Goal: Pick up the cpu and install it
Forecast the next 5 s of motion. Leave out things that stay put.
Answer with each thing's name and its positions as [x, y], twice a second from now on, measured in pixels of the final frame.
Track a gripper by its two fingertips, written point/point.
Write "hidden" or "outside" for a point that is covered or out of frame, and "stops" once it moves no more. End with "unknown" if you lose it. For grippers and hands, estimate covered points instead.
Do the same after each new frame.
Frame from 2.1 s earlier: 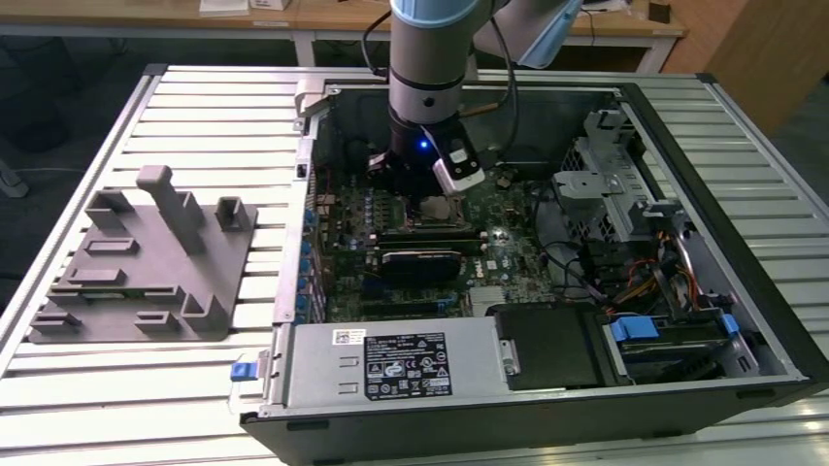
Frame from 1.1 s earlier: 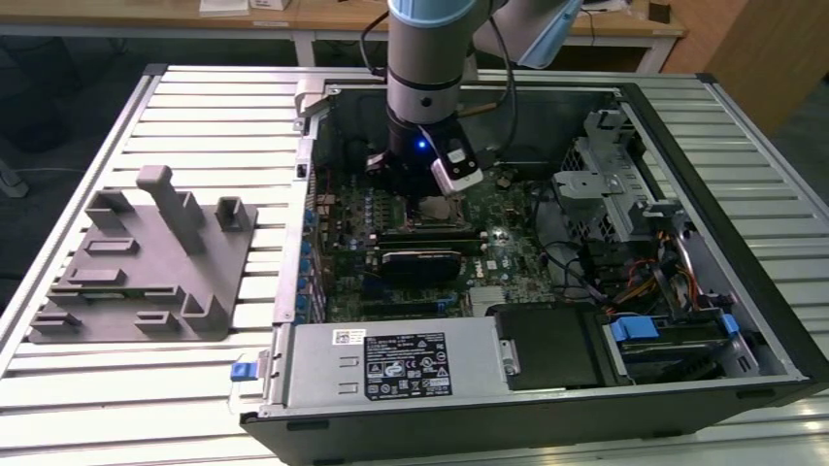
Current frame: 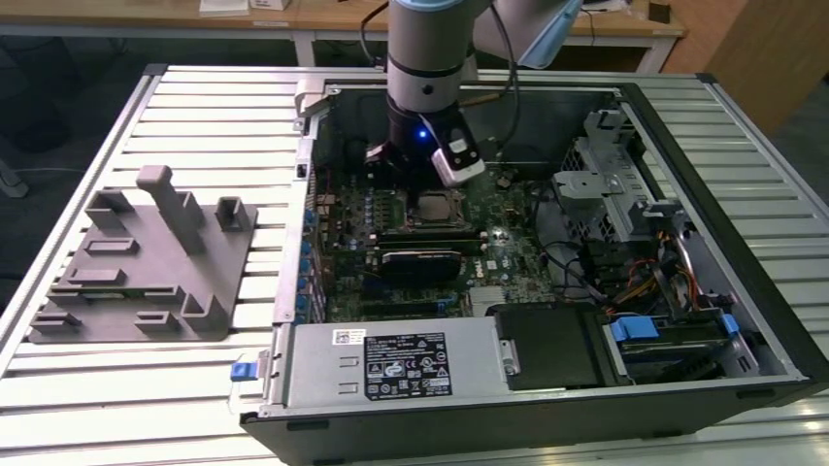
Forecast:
gripper: [411, 203]/[411, 203] [412, 198]/[411, 198] [412, 192]/[412, 192] [413, 188]/[412, 188] [413, 188]/[412, 188] [416, 188]/[416, 188] [424, 188]/[423, 188] [431, 187]/[431, 187] [437, 187]/[436, 187] stops

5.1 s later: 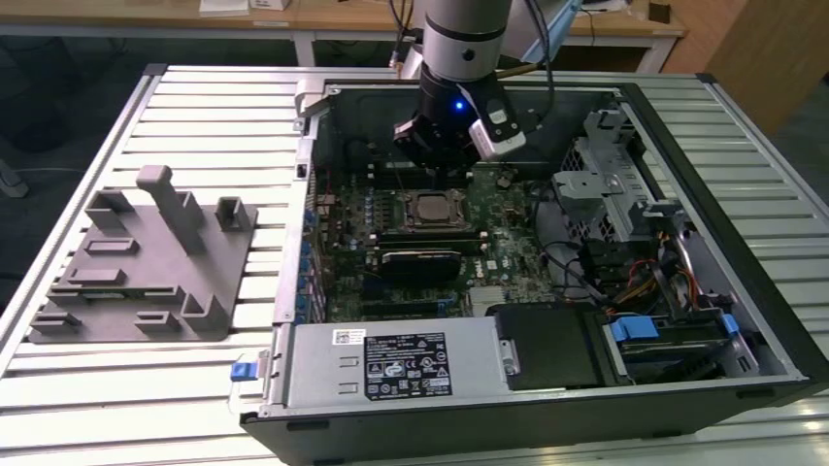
gripper: [438, 185]/[438, 185] [438, 185]/[438, 185] [438, 185]/[438, 185] [433, 185]/[433, 185] [425, 186]/[425, 185] [416, 186]/[416, 186] [406, 186]/[405, 186] [395, 186]/[394, 186] [387, 186]/[386, 186] [384, 183]/[384, 183] [383, 176]/[383, 176]

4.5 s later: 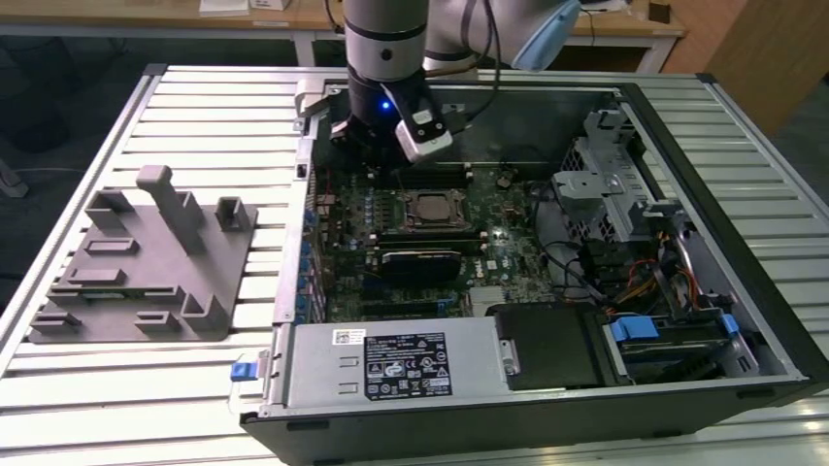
metal CPU socket lever: [399, 183] [399, 183] [399, 183] [399, 183] [399, 183] [401, 182] [408, 182] [414, 182] [420, 182] stops
gripper: [384, 183]/[384, 183] [383, 176]/[383, 176] [382, 169]/[382, 169] [382, 166]/[382, 166] [382, 165]/[382, 165] [382, 163]/[382, 163] [389, 163]/[389, 163] [401, 163]/[400, 163] [410, 163]/[409, 163] stops

